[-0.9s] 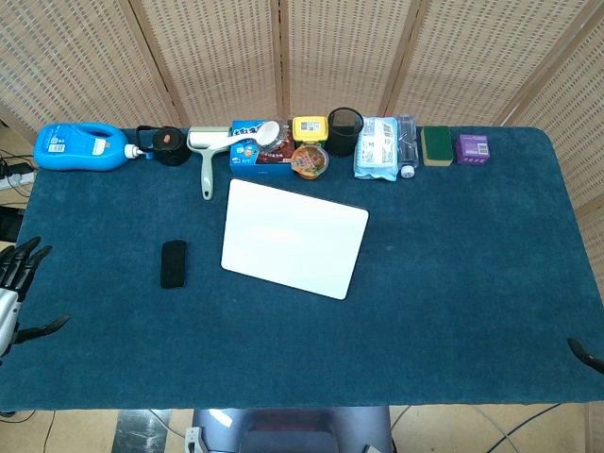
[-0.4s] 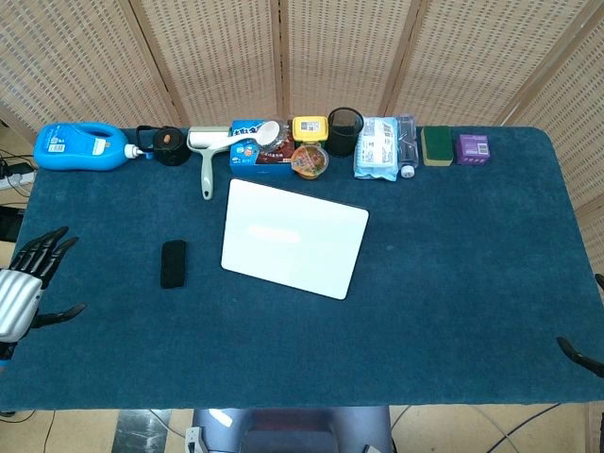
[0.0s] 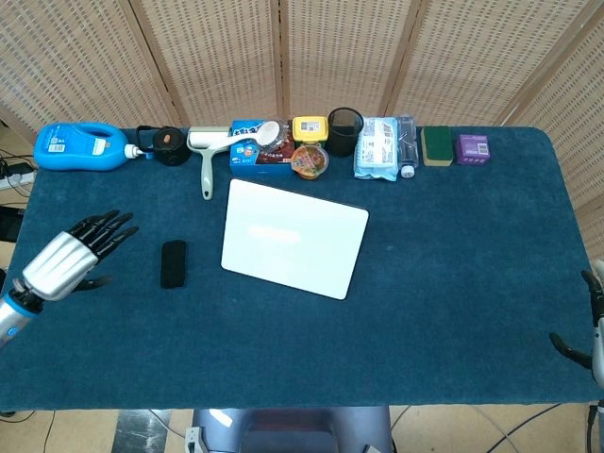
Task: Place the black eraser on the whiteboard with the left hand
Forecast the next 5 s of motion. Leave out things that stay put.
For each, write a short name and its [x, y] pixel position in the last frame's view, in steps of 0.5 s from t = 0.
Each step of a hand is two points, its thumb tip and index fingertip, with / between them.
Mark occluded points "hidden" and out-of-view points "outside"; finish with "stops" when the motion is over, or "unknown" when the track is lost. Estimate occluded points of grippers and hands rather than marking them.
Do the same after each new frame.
black eraser: [174, 264] [174, 264] [174, 264] [172, 265] [171, 268] [173, 266] [207, 253] [252, 238] [277, 232] [287, 233] [289, 233]
left robot hand: [111, 278]/[138, 228] [144, 265]/[179, 235] [156, 265]/[196, 245] [159, 268]/[197, 258] [159, 271]/[189, 269] [161, 270]/[191, 268] [195, 261]/[224, 258] [240, 247]/[271, 252] [264, 241]/[295, 250] [272, 242]/[311, 246] [279, 246]/[331, 242]

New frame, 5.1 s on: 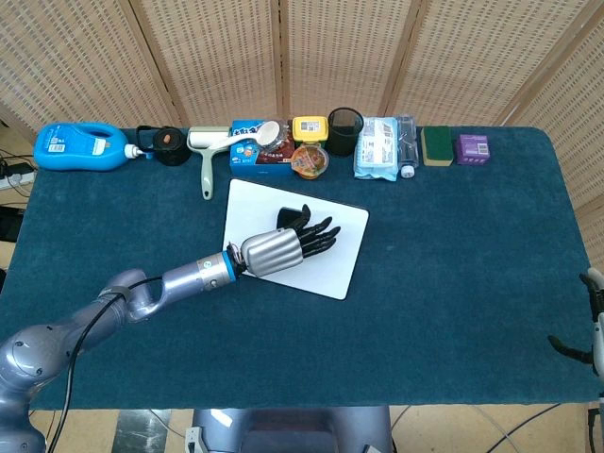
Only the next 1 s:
left robot hand: [280, 247]/[335, 241] [249, 248]/[295, 220] [112, 301]/[100, 233]

